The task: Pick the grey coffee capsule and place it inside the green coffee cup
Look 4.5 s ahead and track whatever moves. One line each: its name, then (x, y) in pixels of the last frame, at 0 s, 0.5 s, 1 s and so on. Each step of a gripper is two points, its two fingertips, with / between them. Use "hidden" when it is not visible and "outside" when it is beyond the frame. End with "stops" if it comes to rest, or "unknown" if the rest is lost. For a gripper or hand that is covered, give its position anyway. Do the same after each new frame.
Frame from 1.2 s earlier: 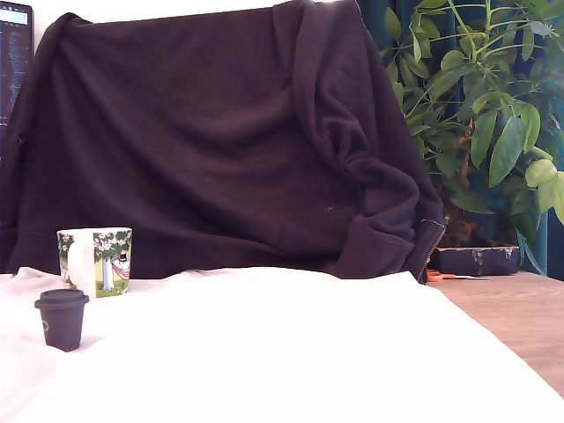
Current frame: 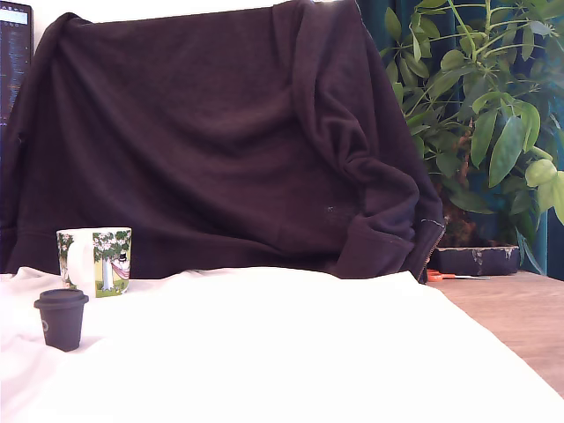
grey cup-shaped coffee capsule: (62, 319) (62, 319) (62, 319) (62, 319) (62, 319) (122, 183) (121, 165) (97, 189) hidden hidden
gripper: outside outside/(41, 213) (28, 260)/(70, 263) (71, 320)/(109, 325) (93, 329)/(110, 332) (147, 194)/(161, 193) (131, 163)/(146, 162) (116, 208)/(131, 207) (109, 219)/(132, 218) (106, 197)/(130, 194)

